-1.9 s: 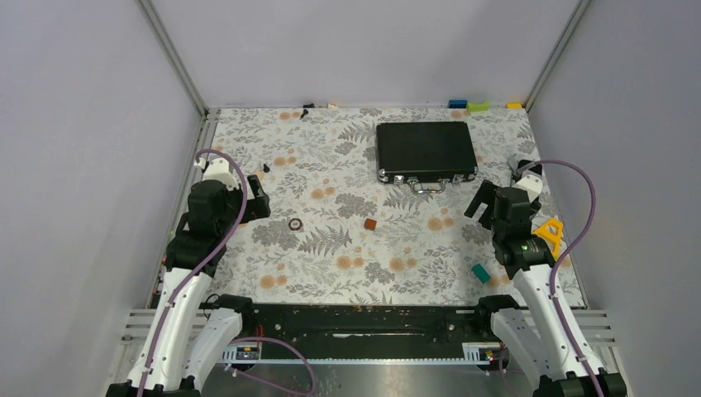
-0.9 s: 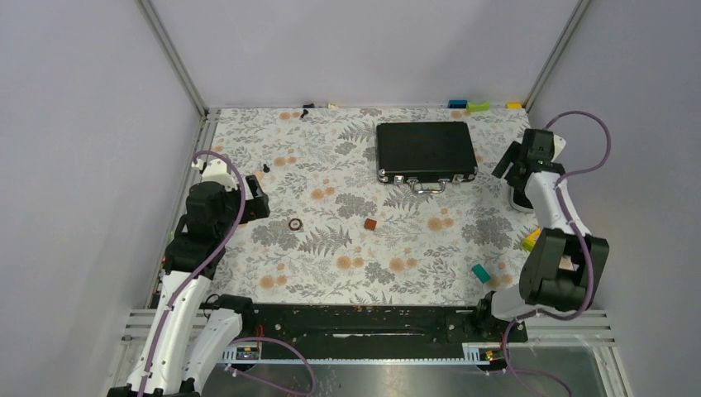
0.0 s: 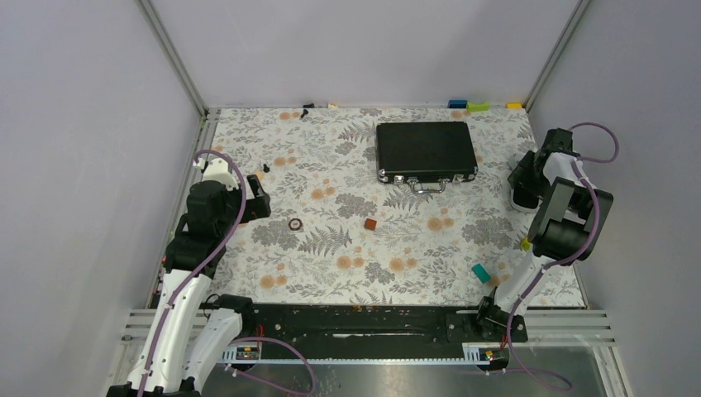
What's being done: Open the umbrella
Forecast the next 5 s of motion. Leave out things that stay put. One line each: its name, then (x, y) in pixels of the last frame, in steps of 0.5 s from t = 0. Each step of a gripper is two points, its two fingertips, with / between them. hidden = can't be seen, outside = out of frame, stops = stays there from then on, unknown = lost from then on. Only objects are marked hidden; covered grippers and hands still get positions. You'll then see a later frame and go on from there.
folded black and grey umbrella: (526, 185) (526, 185) (522, 186) (512, 183) (465, 177) (407, 181) (371, 178) (354, 181) (347, 185) (353, 225) (356, 260)
robot's left gripper: (234, 201)/(268, 196) (234, 201)/(268, 196) (235, 201)/(269, 196) (236, 200)/(269, 196) (244, 199)/(277, 197) (323, 168)/(342, 168) (334, 170)/(355, 176) (342, 175)/(358, 180) (346, 178)/(352, 180) (355, 217)/(360, 228) (360, 257)/(360, 271)
robot's right gripper: (515, 188)/(541, 204) (513, 188)/(538, 203) (514, 190)/(536, 203) (506, 194)/(520, 204) (462, 188)/(478, 195) (404, 202)/(420, 203) (362, 196)/(377, 194) (344, 202)/(361, 198) (340, 204)/(367, 196) (370, 225)/(390, 204) (376, 258)/(378, 225)

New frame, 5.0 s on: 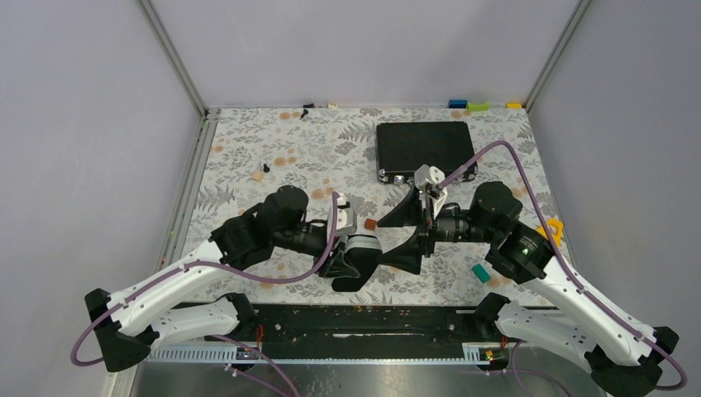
folded black and grey umbrella: (356, 263) (355, 261) (356, 264) (356, 264) (359, 241) (362, 212) (363, 207) (365, 212) (360, 216) (350, 223) (341, 215)
robot's left gripper: (361, 258)/(361, 272) (360, 256)/(361, 271) (361, 258)/(362, 272) (360, 259)/(362, 273) (336, 212)/(351, 249) (320, 204)/(336, 228) (319, 207)/(335, 216) (324, 209)/(327, 196) (343, 222)/(345, 198) (353, 232)/(356, 206) (348, 216)/(348, 204)
robot's right gripper: (375, 258)/(377, 224) (364, 262)/(364, 232) (361, 264)/(362, 241) (357, 262)/(358, 250) (362, 240)/(366, 229) (377, 208)/(380, 198) (381, 211)/(384, 197) (367, 218)/(374, 201) (362, 228)/(367, 210) (350, 240)/(352, 223) (347, 246)/(351, 216)

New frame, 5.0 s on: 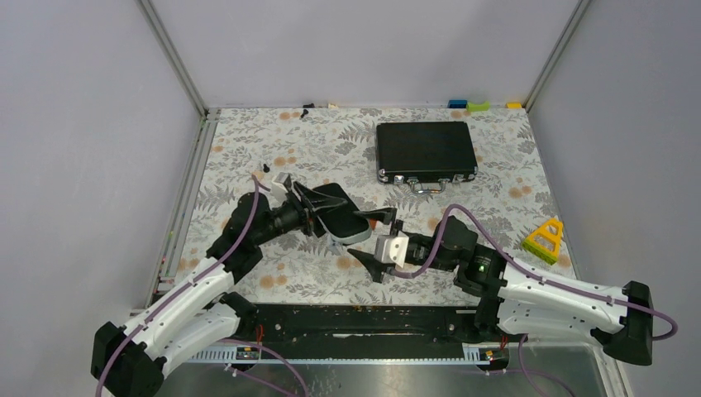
folded black and grey umbrella: (341, 214) (310, 166) (313, 184) (312, 191) (308, 192) (307, 192) stops
robot's left gripper: (346, 212)/(345, 200) (317, 156)/(313, 151) (325, 168)/(322, 176) (321, 175)/(322, 181) (315, 176)/(317, 183) (314, 176)/(315, 183) stops
robot's right gripper: (347, 250)/(353, 213) (357, 253)/(371, 223) (348, 224)/(362, 209) (325, 242)/(332, 226) (319, 242)/(326, 230) (314, 239)/(320, 229) (312, 239)/(318, 229) (312, 237)/(317, 230) (312, 233)/(312, 232) stops

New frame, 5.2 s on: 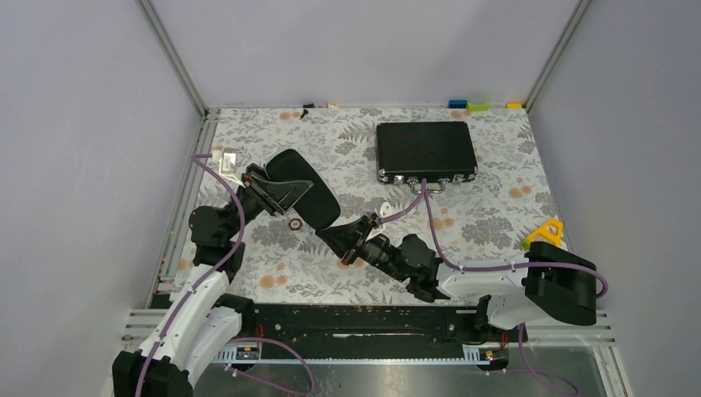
robot's left gripper: (308, 174)/(310, 178) (306, 176)/(309, 180) (307, 178)/(309, 183) (299, 173)/(302, 177) (295, 170)/(298, 173) stops
robot's right gripper: (316, 230)/(316, 230) (318, 231)/(318, 231) (319, 233)/(319, 233) (324, 251)/(330, 243) (328, 237)/(339, 229) (321, 228)/(328, 222) (310, 228)/(317, 222) (306, 223)/(312, 217) (307, 217)/(307, 217) (311, 214)/(311, 214) (318, 215)/(318, 215)

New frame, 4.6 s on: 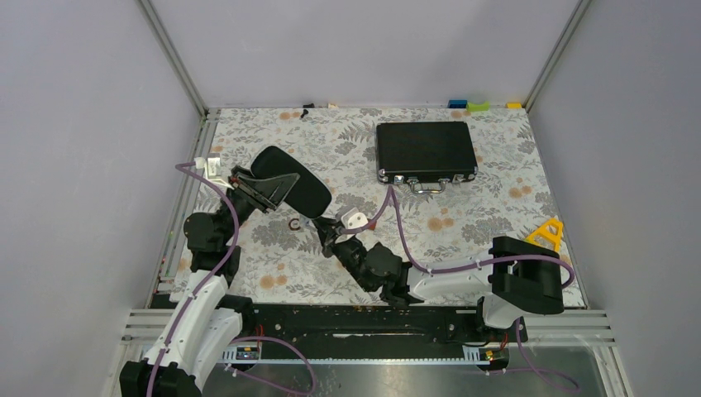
folded black and grey umbrella: (291, 182) (293, 184) (294, 185) (301, 189) (309, 200) (317, 210) (319, 212) (321, 213) (327, 218) (336, 235) (343, 251)
robot's left gripper: (293, 168)/(296, 171) (295, 170)/(298, 174) (295, 171)/(299, 174) (303, 174)/(306, 179) (316, 187)/(318, 194) (325, 196)/(326, 204) (327, 198)/(328, 206) (329, 200)/(330, 208) (336, 206)/(338, 214) (345, 220)/(346, 230) (352, 243)/(353, 253)
robot's right gripper: (313, 214)/(313, 214) (320, 215)/(320, 215) (325, 212)/(325, 212) (333, 214)/(333, 214) (342, 228)/(342, 228) (347, 238)/(347, 238) (348, 236)/(348, 236) (349, 234)/(349, 234) (352, 237)/(352, 237) (356, 248)/(356, 248) (364, 251)/(364, 251)

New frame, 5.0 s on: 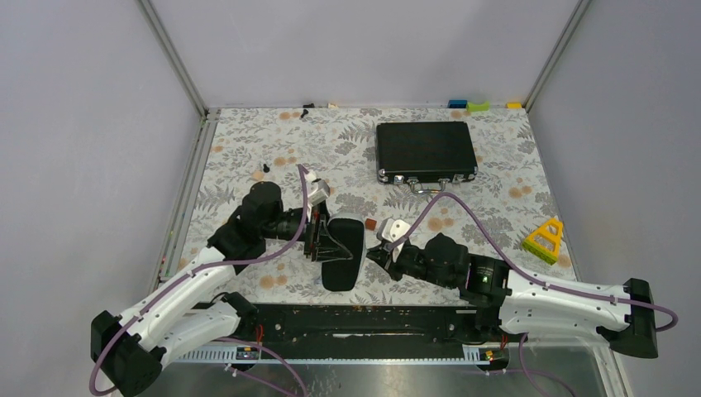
folded black and grey umbrella: (343, 252) (344, 256) (344, 266) (347, 273) (346, 282) (343, 295) (340, 300) (340, 286) (345, 263) (357, 258) (355, 265)
robot's left gripper: (352, 244)/(353, 254) (352, 249)/(354, 258) (351, 261)/(353, 271) (356, 264)/(358, 275) (359, 275)/(361, 286) (357, 289)/(359, 298) (353, 298)/(355, 306) (347, 283)/(350, 292) (353, 255)/(356, 264) (368, 250)/(367, 261) (368, 261)/(365, 272)
robot's right gripper: (364, 251)/(364, 251) (366, 252)/(366, 252) (367, 244)/(367, 244) (375, 249)/(375, 249) (379, 248)/(379, 248) (367, 253)/(367, 253) (357, 259)/(357, 259) (350, 253)/(358, 232) (381, 250)/(404, 224) (375, 267)/(390, 241) (362, 257)/(375, 236)

